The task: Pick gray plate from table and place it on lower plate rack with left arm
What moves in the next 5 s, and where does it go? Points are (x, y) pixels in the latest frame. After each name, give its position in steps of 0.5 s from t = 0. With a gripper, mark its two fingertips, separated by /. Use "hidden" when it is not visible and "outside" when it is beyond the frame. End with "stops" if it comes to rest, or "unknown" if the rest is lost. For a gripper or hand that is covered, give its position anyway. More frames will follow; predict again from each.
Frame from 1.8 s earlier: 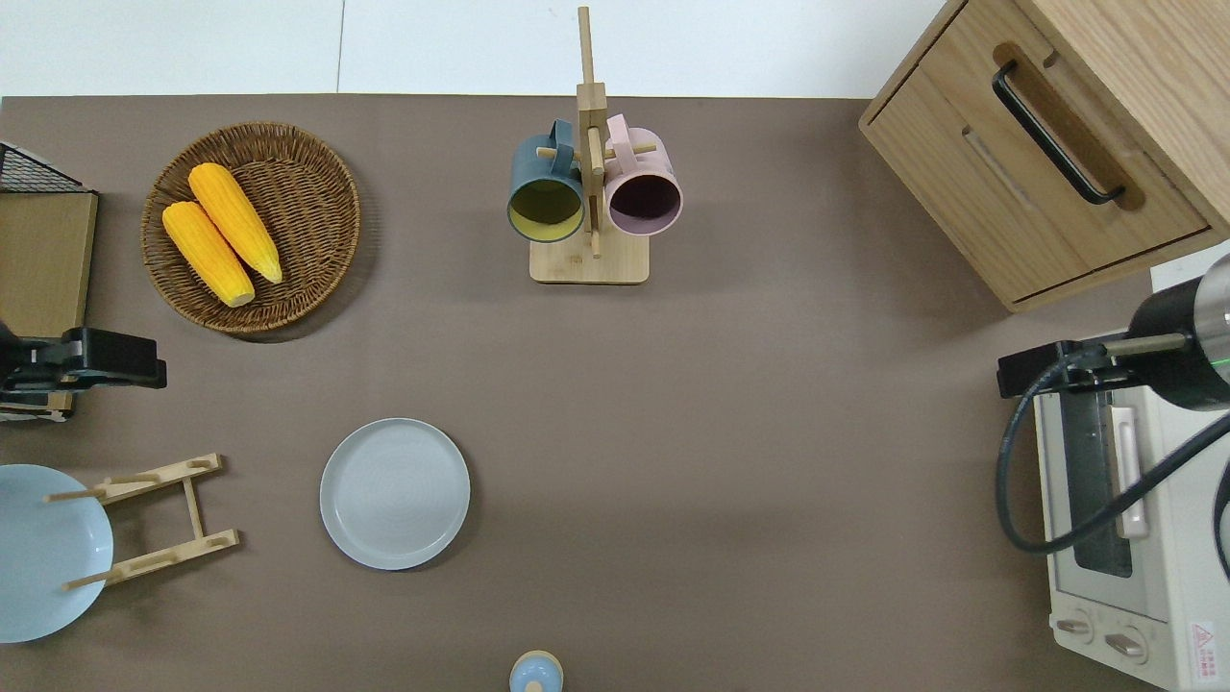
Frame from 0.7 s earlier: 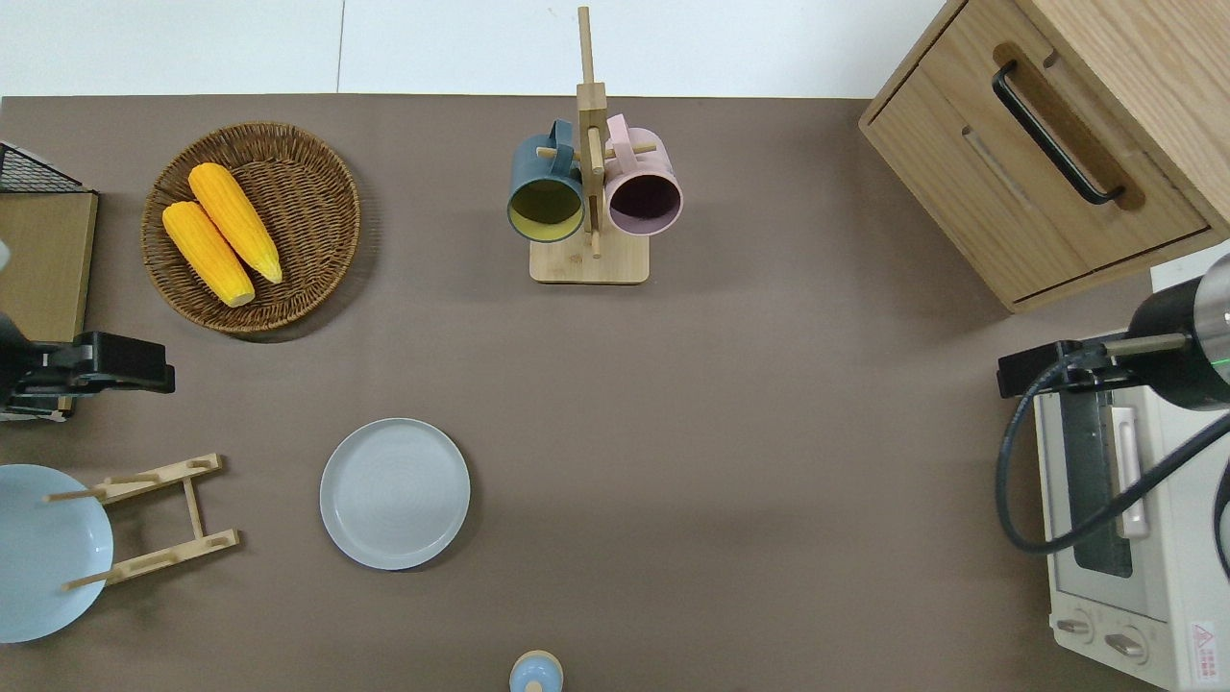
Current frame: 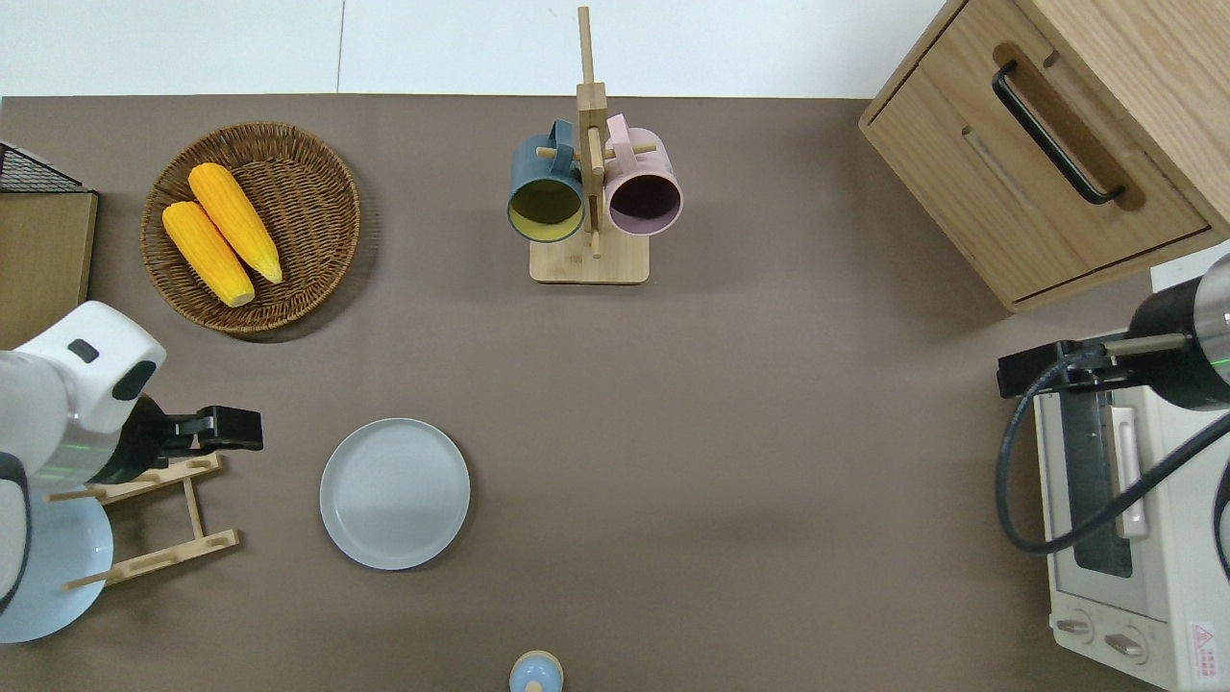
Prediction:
gray plate: (394, 494) (394, 494) (394, 494) (395, 491) (395, 489) (396, 486) (397, 484) (397, 482) (391, 476) (327, 459) (224, 473)
robot's left gripper: (285, 458)/(203, 477) (334, 474)/(261, 493) (351, 489)/(282, 507) (353, 489)/(303, 502) (335, 494)/(328, 495) (334, 494)/(331, 494) (335, 494)/(332, 495) (329, 494)/(326, 495) (302, 478)/(298, 479) (253, 472)/(250, 473) (142, 490)/(138, 492)

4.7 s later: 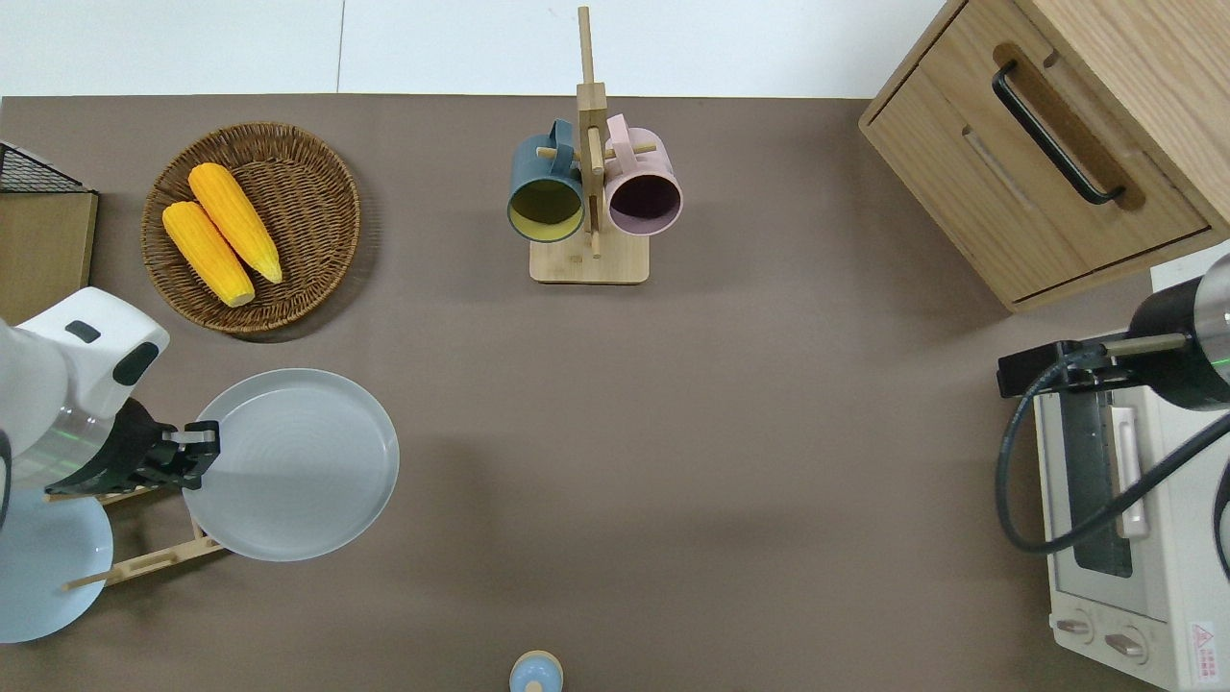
gray plate: (290, 463) (166, 481) (97, 489) (72, 492) (53, 494) (57, 495) (81, 502) (99, 506) (120, 510) (134, 520) (136, 523)
robot's left gripper: (201, 479)/(197, 480) (55, 500)/(50, 501) outside outside outside outside outside (30, 524)/(25, 525) (53, 529)/(47, 531) (97, 516)/(12, 535) (116, 494)/outside

